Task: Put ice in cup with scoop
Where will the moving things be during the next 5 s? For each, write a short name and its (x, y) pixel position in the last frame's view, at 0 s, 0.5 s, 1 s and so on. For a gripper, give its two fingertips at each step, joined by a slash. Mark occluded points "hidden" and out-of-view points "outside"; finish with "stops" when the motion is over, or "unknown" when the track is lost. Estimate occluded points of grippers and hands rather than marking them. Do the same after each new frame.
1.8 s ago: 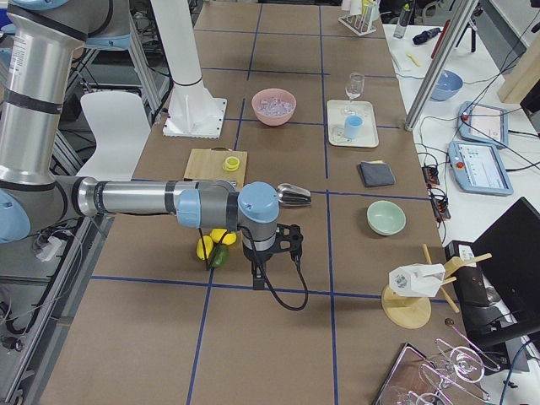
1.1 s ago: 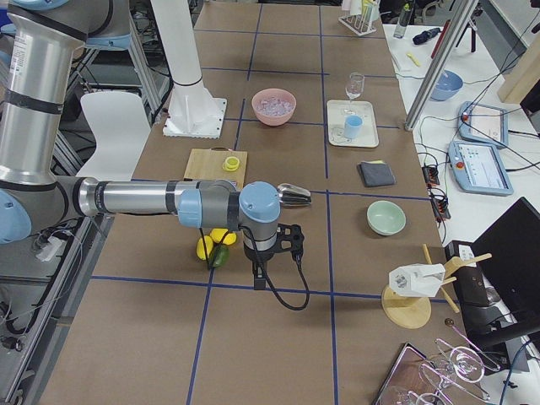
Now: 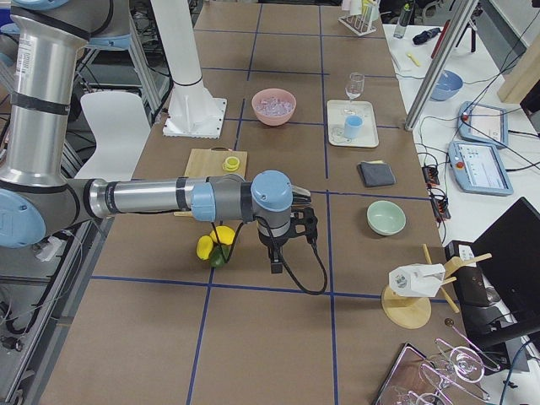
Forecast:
robot's left gripper: outside outside (323, 8)/(312, 13) (319, 40)/(304, 43) (305, 67)/(289, 67) (289, 92)/(272, 92) (282, 99)/(264, 98) (278, 102)/(261, 101) stops
robot's right gripper: (273, 239)/(276, 268) (283, 229)/(288, 257) (292, 222)/(300, 249) (294, 218)/(303, 244) (296, 207)/(304, 231) (295, 195)/(302, 218) (287, 176)/(290, 197) (278, 165)/(278, 185) (267, 168)/(266, 187) (261, 176)/(260, 195) (259, 183)/(258, 200)

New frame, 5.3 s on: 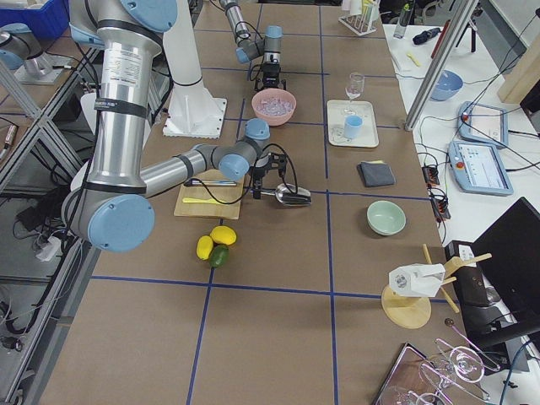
metal scoop: (288, 195) (288, 195) (291, 178) (297, 152) (302, 126) (294, 113) (285, 102) (275, 91) (267, 89) (263, 94) (260, 101)
robot's right gripper: (259, 183)/(258, 198) (257, 187)/(257, 199) (256, 190)/(256, 194) (263, 172)/(263, 176) (270, 139)/(271, 142) (267, 117)/(270, 120) (257, 105)/(261, 108) (252, 95)/(256, 97) (249, 87)/(253, 89) (241, 88)/(245, 90) (239, 94)/(242, 96)

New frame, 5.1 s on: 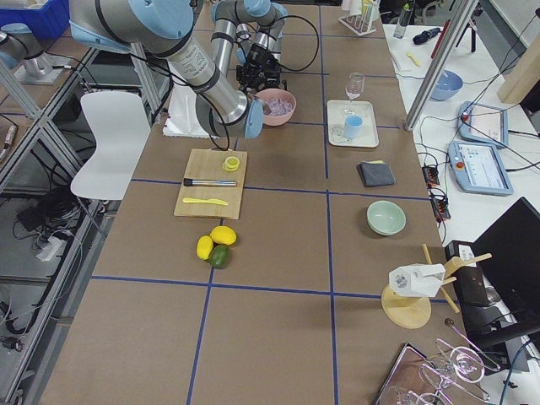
metal scoop: (260, 102) (264, 106) (268, 108) (271, 110) (272, 110) (272, 109) (274, 104) (277, 99) (285, 94) (307, 91) (328, 88)
robot's right gripper: (239, 95)/(242, 97) (243, 101)/(247, 103) (248, 111)/(252, 113) (250, 119)/(254, 121) (249, 123)/(252, 125) (249, 127)/(253, 128) (248, 125)/(252, 127) (249, 121)/(253, 123) (261, 113)/(264, 116) (279, 103)/(282, 106) (305, 94)/(307, 97)

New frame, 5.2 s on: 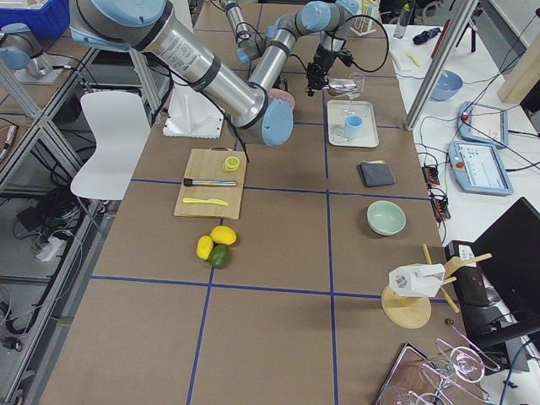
metal scoop: (337, 87) (340, 102) (341, 113) (341, 114) (340, 115) (338, 112) (337, 110) stops
robot's right gripper: (309, 95)/(311, 98) (311, 109)/(313, 112) (311, 115)/(313, 118) (309, 115)/(311, 118) (311, 115)/(313, 118) (309, 113)/(311, 116) (307, 108)/(309, 111) (307, 105)/(310, 108) stops

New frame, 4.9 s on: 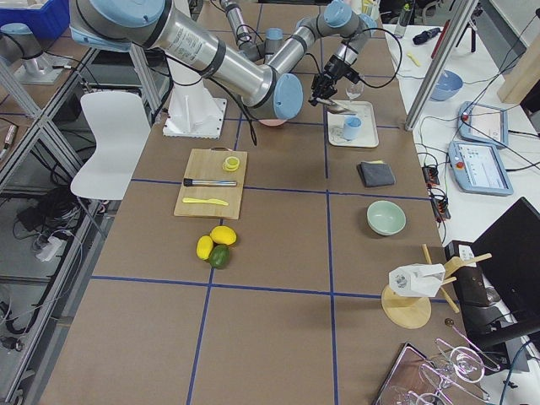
metal scoop: (336, 107) (335, 105) (334, 106) (334, 113) (331, 124) (323, 139) (319, 149) (317, 154) (316, 159) (312, 165) (299, 176)
robot's left gripper: (280, 103)/(263, 103) (280, 103)/(263, 103) (281, 102)/(264, 102) (285, 99)/(267, 99) (295, 85)/(278, 86) (314, 60)/(299, 61) (330, 30)/(318, 34) (327, 1)/(321, 8) outside/(308, 1) outside outside
robot's right gripper: (309, 103)/(311, 106) (309, 103)/(312, 105) (307, 104)/(310, 106) (303, 114)/(305, 117) (293, 136)/(294, 139) (284, 153)/(286, 157) (281, 157)/(282, 161) (280, 161)/(281, 166) (280, 164)/(281, 168) (278, 171)/(279, 175) (267, 179)/(268, 184)

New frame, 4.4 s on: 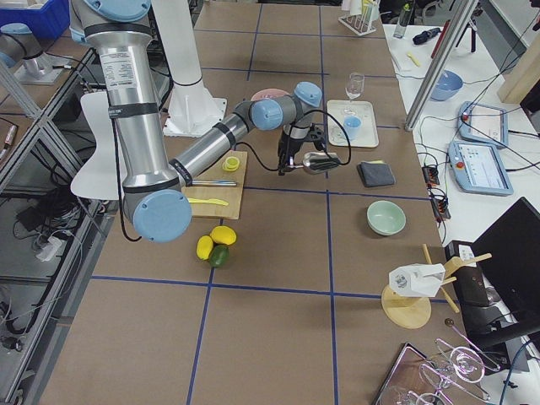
metal scoop: (316, 163) (302, 173) (289, 183) (287, 186) (286, 190) (284, 192) hidden hidden hidden hidden hidden
robot's right gripper: (279, 170)/(281, 175) (271, 177)/(271, 181) (257, 184)/(256, 188) (251, 188)/(251, 192) (251, 189)/(251, 194) (254, 180)/(253, 196) (275, 175)/(274, 194) (294, 215)/(300, 238) (295, 257)/(298, 285) (288, 252)/(288, 281) (285, 252)/(284, 281)

